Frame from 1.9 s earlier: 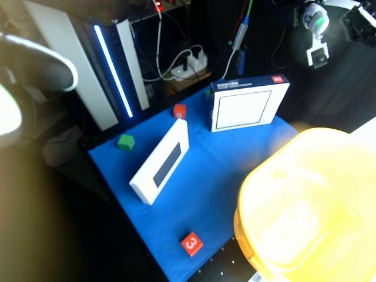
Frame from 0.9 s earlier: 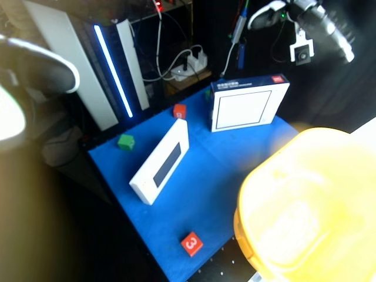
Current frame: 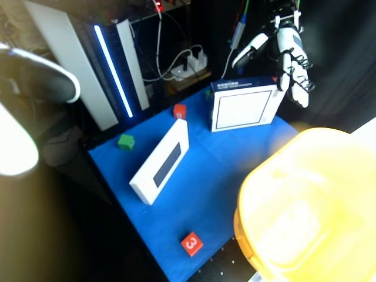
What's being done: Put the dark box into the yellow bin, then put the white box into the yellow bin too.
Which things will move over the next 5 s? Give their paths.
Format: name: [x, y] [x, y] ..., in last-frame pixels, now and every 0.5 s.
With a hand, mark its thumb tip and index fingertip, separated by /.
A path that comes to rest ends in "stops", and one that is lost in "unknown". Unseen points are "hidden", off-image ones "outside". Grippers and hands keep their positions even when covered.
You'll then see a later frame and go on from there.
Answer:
dark blue and white calculator box: [247, 103] [246, 104] [243, 104] [253, 97] [270, 85] [304, 61] [325, 56] [350, 84] [357, 124] [337, 182] [321, 229]
left robot hand: [75, 96] [75, 96] [72, 98] [74, 98] [77, 97] [84, 94] [94, 96] [136, 111] [162, 121] [162, 122] [158, 124]
right robot hand: [234, 66]/[283, 89] [231, 71]/[283, 99] [251, 76]/[264, 96] [259, 68]/[273, 86] [274, 54]/[290, 71] [306, 31]/[327, 51] [331, 31]/[352, 54] [341, 54]/[367, 75] [342, 67]/[375, 83] [330, 65]/[375, 69] [329, 56]/[375, 53]

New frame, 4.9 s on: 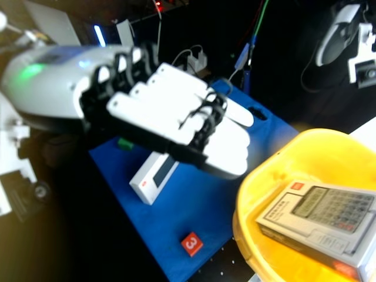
slim white box: [160, 162] [160, 162] [160, 162] [160, 162] [160, 162] [160, 163] [167, 160] [185, 147] [202, 134] [222, 126] [252, 135]
left robot hand: [162, 123] [144, 127] [133, 130] [130, 139] [137, 145] [144, 151] [152, 149] [166, 134] [180, 120] [197, 110] [225, 114]
right robot hand: [320, 63]/[375, 59] [354, 32]/[375, 35] outside [361, 11]/[375, 6] outside outside outside [343, 18]/[375, 9] [331, 27]/[375, 12] [319, 31]/[375, 13] [295, 31]/[375, 17]

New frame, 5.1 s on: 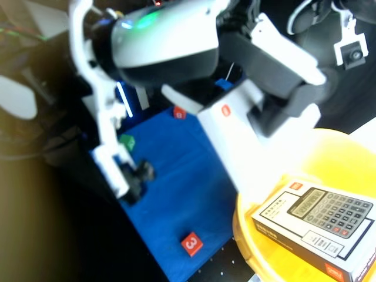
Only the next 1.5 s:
slim white box: [258, 136] [271, 219] [301, 233] [310, 225]
left robot hand: [230, 115] [247, 147] [250, 135] [218, 131]
right robot hand: [291, 31]/[375, 18] [273, 29]/[373, 32] [276, 22]/[371, 25] [285, 17]/[372, 21]

